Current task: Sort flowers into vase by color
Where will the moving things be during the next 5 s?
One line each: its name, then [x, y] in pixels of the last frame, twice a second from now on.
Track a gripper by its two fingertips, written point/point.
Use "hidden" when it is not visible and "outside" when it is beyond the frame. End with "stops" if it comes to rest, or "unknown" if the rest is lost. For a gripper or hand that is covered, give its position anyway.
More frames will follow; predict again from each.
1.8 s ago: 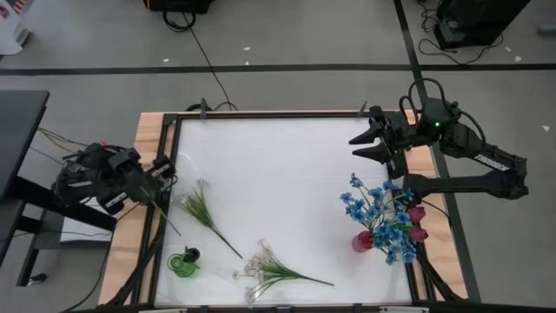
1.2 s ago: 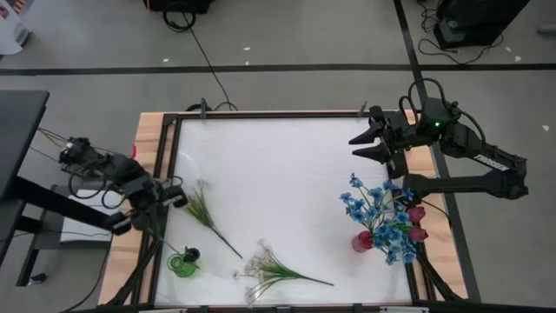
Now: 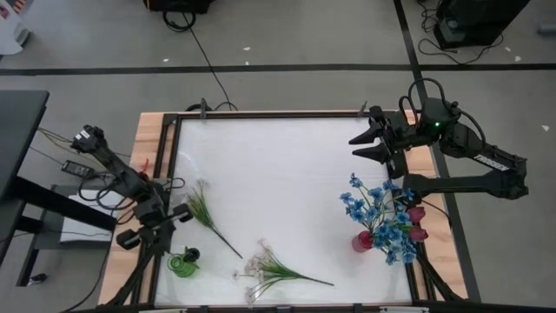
black tulip: [162, 250] [174, 253] [177, 248] stops
slim white flower bunch: [203, 214] [203, 214] [203, 214] [203, 214] [203, 214] [203, 214] [203, 214] [203, 214] [210, 207] [228, 179] [192, 178]
robot's left gripper: [168, 254]/[163, 257] [173, 244]/[162, 250] [202, 175]/[201, 182] [219, 173]/[222, 175] [210, 212]/[213, 211] [199, 216]/[207, 214] [199, 219]/[215, 212] [200, 228]/[214, 222] [213, 219]/[214, 219] [231, 189]/[232, 189] [206, 166]/[206, 167]

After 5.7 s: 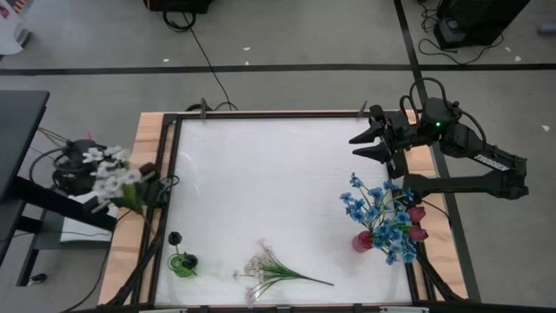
black tulip: [177, 248] [177, 248] [177, 248] [181, 241] [182, 233] stops
black tulip with leaf: [189, 263] [189, 263] [188, 263] [195, 251] [200, 238] stops
slim white flower bunch: [122, 187] [139, 194] [150, 202] [153, 209] [160, 216] [164, 224] [166, 222] [167, 219] stops
green glass vase: [182, 265] [182, 265] [182, 265] [188, 261] [192, 255] stops
robot's left gripper: [143, 212]/[141, 213] [155, 222]/[153, 223] [159, 230]/[157, 231] [168, 235]/[167, 236] [171, 237]/[168, 239] [180, 232]/[162, 242] [174, 213]/[157, 227] [170, 203]/[156, 218] [164, 202]/[150, 218] [168, 170]/[162, 189] [197, 146]/[202, 161]

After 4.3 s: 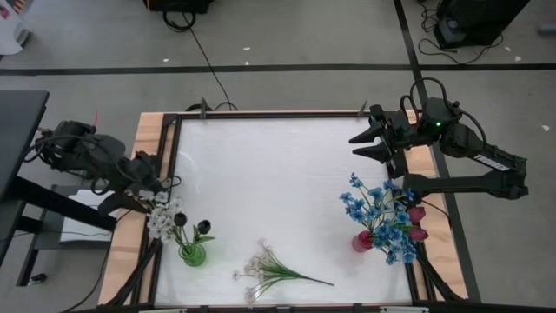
robot's left gripper: [164, 197]/[151, 214] [175, 154]/[176, 171] [235, 150]/[243, 162] [257, 167]/[264, 178] [244, 160]/[250, 171] [233, 166]/[240, 177] [237, 169]/[244, 181] [267, 212]/[268, 227] [283, 235]/[281, 249] [281, 255]/[278, 268] [279, 258]/[277, 267]
robot's right gripper: [354, 151]/[350, 141] [354, 151]/[350, 141] [354, 151]/[350, 141] [354, 148]/[350, 139] [301, 129]/[301, 124] [272, 195]/[274, 192] [287, 247]/[287, 243] [287, 215]/[289, 211] [294, 182]/[298, 179] [296, 165]/[301, 162] [296, 164]/[300, 161]

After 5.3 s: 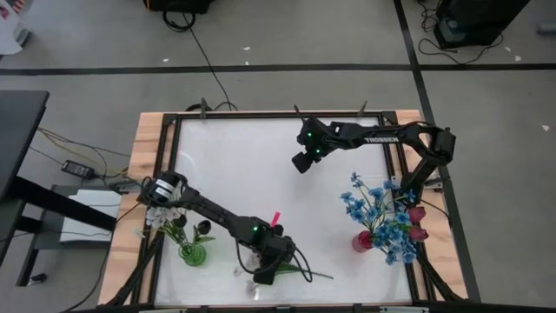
wide white flower bunch: [276, 270] [277, 235] [277, 228] [277, 227] [277, 227] [277, 228] [277, 230] [277, 232] [277, 232] [277, 230] [276, 204]
robot's left gripper: [277, 260]/[277, 260] [278, 230]/[278, 230] [272, 207]/[275, 217] [282, 185]/[287, 199] [288, 166]/[295, 180] [284, 167]/[292, 181] [272, 163]/[280, 176] [270, 163]/[279, 177] stops
robot's right gripper: [296, 165]/[300, 161] [292, 184]/[294, 180] [292, 204]/[291, 196] [297, 221]/[293, 209] [292, 212]/[290, 200] [277, 160]/[282, 150] [276, 199]/[278, 189] [278, 223]/[278, 212] [277, 220]/[277, 208] [281, 233]/[280, 223] [276, 212]/[276, 211]

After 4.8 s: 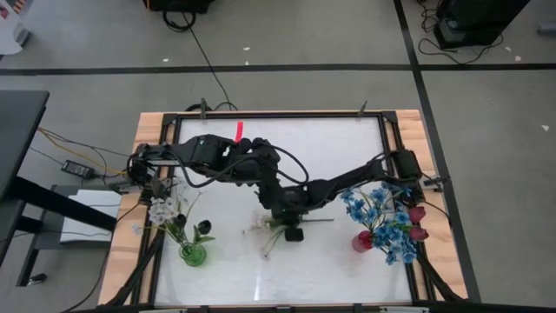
wide white flower bunch: [278, 226] [273, 172] [265, 106] [268, 113] [272, 120] [272, 127] [259, 131] [247, 135] [273, 156] [215, 167] [159, 223]
robot's left gripper: [269, 165]/[277, 179] [248, 148]/[258, 161] [243, 145]/[252, 158] [264, 134]/[273, 148] [282, 138]/[286, 147] [259, 142]/[259, 143] [258, 145]/[259, 146] [247, 142]/[247, 143] [264, 167]/[265, 169] [234, 184]/[234, 186] [176, 270]/[174, 271]
robot's right gripper: [281, 224]/[281, 223] [261, 181]/[261, 181] [266, 115]/[266, 115] [280, 104]/[280, 104] [281, 121]/[281, 121] [295, 129]/[297, 122] [335, 136]/[335, 133] [340, 133]/[340, 132] stops

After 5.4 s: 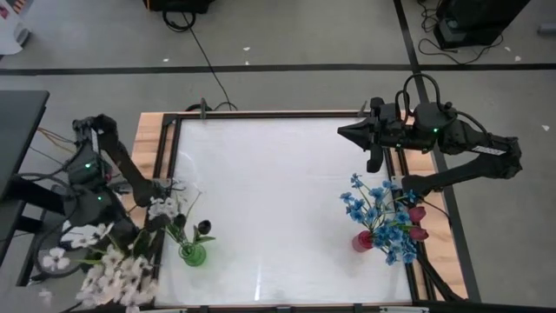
wide white flower bunch: [115, 269] [148, 246] [154, 250] [160, 254] [154, 263] [142, 268] [145, 264] [163, 260] [172, 256] [178, 252] [182, 250]
robot's left gripper: [150, 275]/[148, 276] [178, 254]/[177, 255] [178, 241]/[177, 243] [187, 251]/[187, 253] [176, 260]/[175, 262] [170, 262]/[169, 263] [174, 262]/[174, 264] [188, 252]/[188, 254] [189, 253]/[189, 256] [185, 246]/[183, 263] [162, 268]/[148, 290]

